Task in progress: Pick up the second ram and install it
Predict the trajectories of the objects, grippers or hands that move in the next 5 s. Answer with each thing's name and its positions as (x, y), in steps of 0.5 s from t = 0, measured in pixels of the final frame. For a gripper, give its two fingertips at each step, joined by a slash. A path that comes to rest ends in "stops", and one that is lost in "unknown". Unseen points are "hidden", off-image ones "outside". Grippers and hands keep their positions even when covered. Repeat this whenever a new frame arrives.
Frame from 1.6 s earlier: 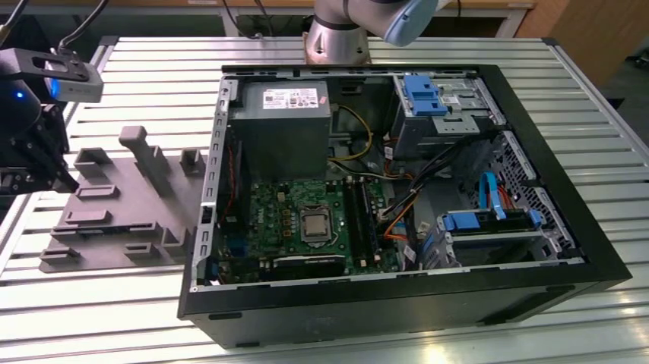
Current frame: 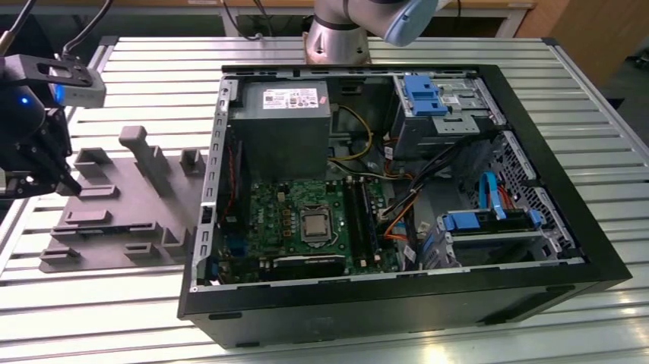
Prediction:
gripper: (76, 196)/(76, 197) (77, 197)/(77, 198) (78, 198)/(78, 199) (79, 199)/(78, 199) (80, 200)/(79, 200) (80, 201)/(80, 201) (81, 202)/(81, 202) (82, 203)/(82, 203) (84, 204)/(84, 204) stops

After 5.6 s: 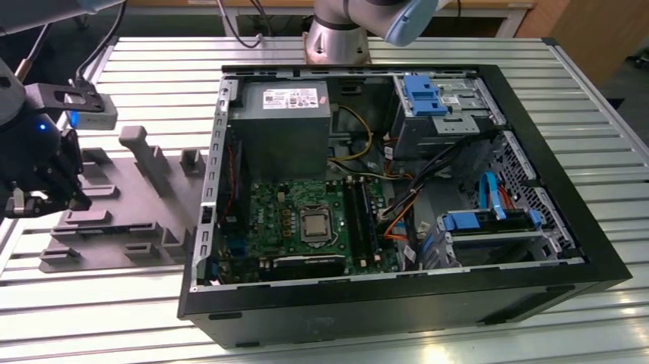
gripper: (86, 211)/(86, 211) (87, 212)/(87, 213) (88, 214)/(88, 214) (89, 215)/(89, 216) (90, 217)/(90, 217) (91, 218)/(91, 219) (92, 219)/(92, 220) stops

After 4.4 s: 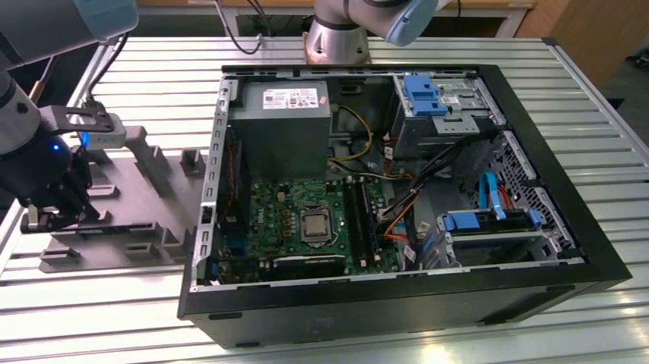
gripper: (95, 222)/(95, 223) (95, 222)/(95, 223) (96, 218)/(93, 228) (98, 215)/(92, 231) (99, 218)/(93, 234) (100, 220)/(94, 236) (101, 221)/(96, 238) stops

